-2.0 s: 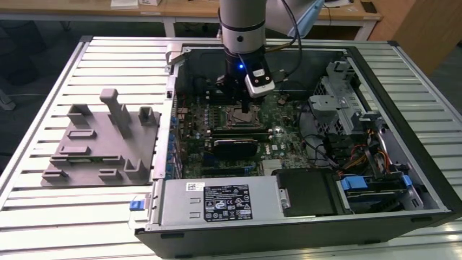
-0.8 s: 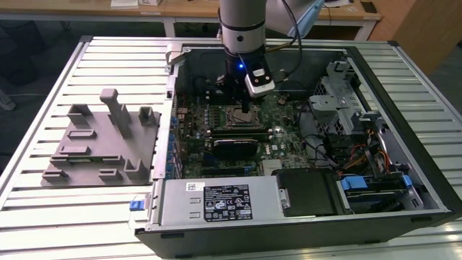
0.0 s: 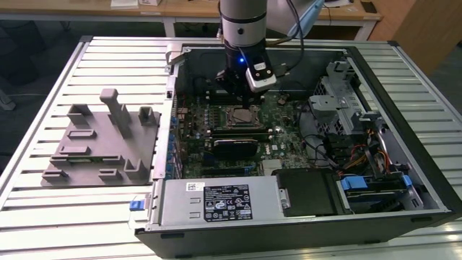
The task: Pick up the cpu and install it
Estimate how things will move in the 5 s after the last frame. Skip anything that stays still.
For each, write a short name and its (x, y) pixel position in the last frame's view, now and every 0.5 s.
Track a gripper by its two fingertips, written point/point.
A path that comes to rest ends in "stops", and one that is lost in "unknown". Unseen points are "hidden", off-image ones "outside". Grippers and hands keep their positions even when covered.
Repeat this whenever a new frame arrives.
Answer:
gripper: (246, 107)/(246, 107) (246, 107)/(246, 107) (243, 107)/(243, 107) (243, 109)/(243, 109) (244, 111)/(244, 111) (245, 114)/(244, 114) (245, 116)/(245, 116) (245, 118)/(245, 118) stops

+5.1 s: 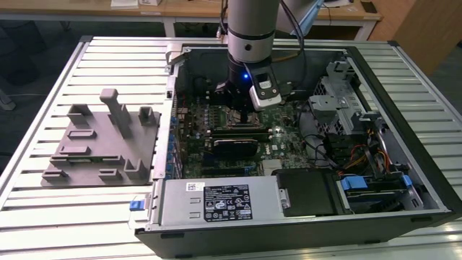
gripper: (244, 121)/(244, 121) (243, 122)/(243, 122) (243, 122)/(243, 122) (241, 123)/(240, 123) (236, 124)/(236, 124) (234, 126)/(234, 126) (234, 126)/(233, 126) (232, 125)/(232, 125) stops

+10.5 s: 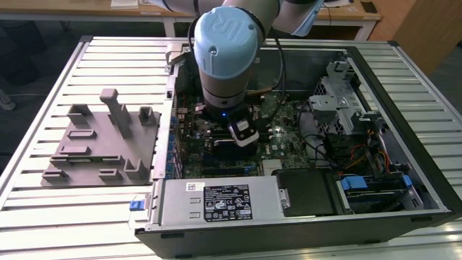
gripper: (224, 124)/(224, 124) (225, 121)/(224, 121) (225, 119)/(225, 119) (225, 121)/(225, 121) (226, 121)/(225, 121) (226, 117)/(226, 117) (228, 116)/(228, 116) (231, 115)/(230, 115) (235, 115)/(234, 115) (238, 115)/(238, 115) (242, 114)/(242, 114)

